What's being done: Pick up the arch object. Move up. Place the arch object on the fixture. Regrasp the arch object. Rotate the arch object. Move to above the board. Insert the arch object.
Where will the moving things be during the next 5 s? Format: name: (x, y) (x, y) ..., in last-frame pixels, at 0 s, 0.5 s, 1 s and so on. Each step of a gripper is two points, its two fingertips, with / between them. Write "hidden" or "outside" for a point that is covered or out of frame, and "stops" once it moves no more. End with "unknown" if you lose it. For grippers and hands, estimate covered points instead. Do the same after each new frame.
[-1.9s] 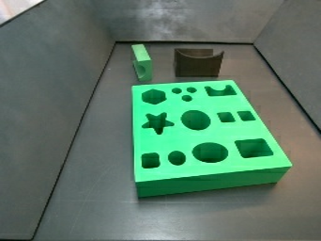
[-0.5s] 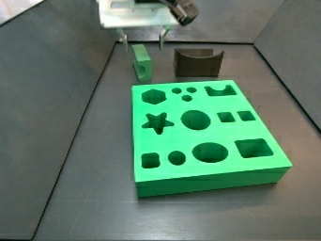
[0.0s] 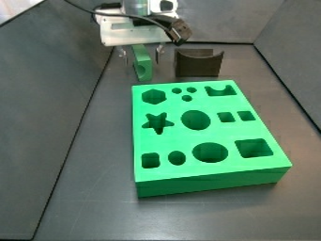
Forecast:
green arch block: (142, 62) (142, 62) (143, 62) (143, 56) (143, 50) (143, 43) (143, 24) (149, 14) (158, 12) (167, 9) (177, 7)
gripper: (157, 63)/(130, 66) (156, 66)/(130, 69) (150, 66)/(138, 68) (149, 64)/(137, 65) (150, 62)/(138, 63) (150, 48)/(137, 49) (150, 30)/(137, 32) (149, 8)/(135, 9) (157, 7)/(142, 8) (173, 12)/(158, 14) (190, 16)/(174, 18)

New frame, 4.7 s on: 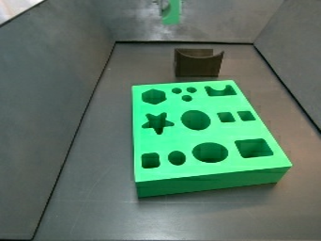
green arch block: (171, 9) (181, 5) (191, 2) (198, 1) (200, 8) (199, 26) (199, 41) (199, 44) stops
gripper: (180, 14)/(164, 15) (196, 16)/(180, 18) (202, 4)/(188, 5) (208, 3)/(194, 3) (206, 19)/(192, 19) (204, 43)/(191, 43) (203, 61)/(191, 61) (212, 59)/(185, 59) (217, 38)/(187, 39) (223, 21)/(190, 21) (231, 1)/outside

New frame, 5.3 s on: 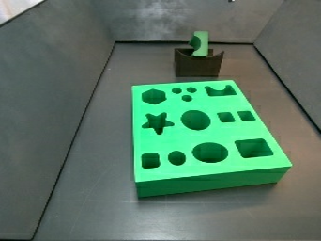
green arch block: (199, 45) (199, 45) (199, 45) (199, 45) (199, 45) (199, 45) (199, 45) hidden hidden (190, 37) (176, 22)
gripper: (230, 2)/outside (228, 2)/outside outside outside outside (219, 8)/(185, 6) (214, 34)/(183, 35) (212, 51)/(183, 54) (212, 52)/(183, 54) (200, 44)/(187, 45) (185, 21)/(171, 22)

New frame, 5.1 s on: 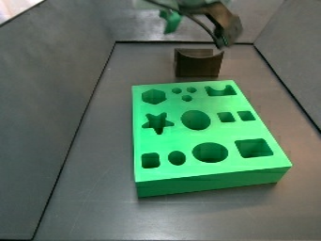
green arch block: (173, 18) (161, 7) hidden (142, 2) (140, 4) (139, 5) (139, 5) (140, 5) (141, 5) (142, 7) (141, 21)
gripper: (181, 15)/(167, 16) outside outside outside outside outside outside outside outside outside (141, 14)/(141, 10)

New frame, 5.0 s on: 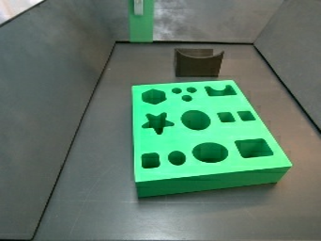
green arch block: (141, 21) (142, 39) (143, 53) (143, 53) (143, 53) (143, 53) (143, 53) (143, 53) (143, 53) (143, 53) (143, 50)
gripper: (141, 14)/(141, 10) (142, 36)/(142, 31) (143, 54)/(143, 48) (143, 57)/(144, 45) (142, 42)/(144, 30) (143, 31)/(141, 20) (149, 30)/(136, 20) (154, 29)/(131, 21) (157, 27)/(128, 23) (158, 25)/(126, 24) (157, 36)/(126, 35)

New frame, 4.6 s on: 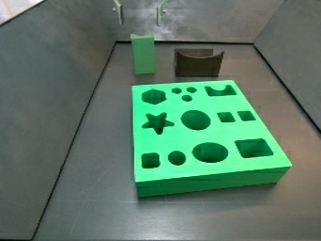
green arch block: (143, 53) (143, 50) (143, 46) (143, 39) (143, 18) (144, 4) hidden hidden hidden hidden (188, 15)
gripper: (158, 25)/(126, 24) (157, 39)/(126, 38) (151, 54)/(133, 54) (152, 39)/(138, 40) (152, 17)/(138, 18) outside outside outside outside outside outside

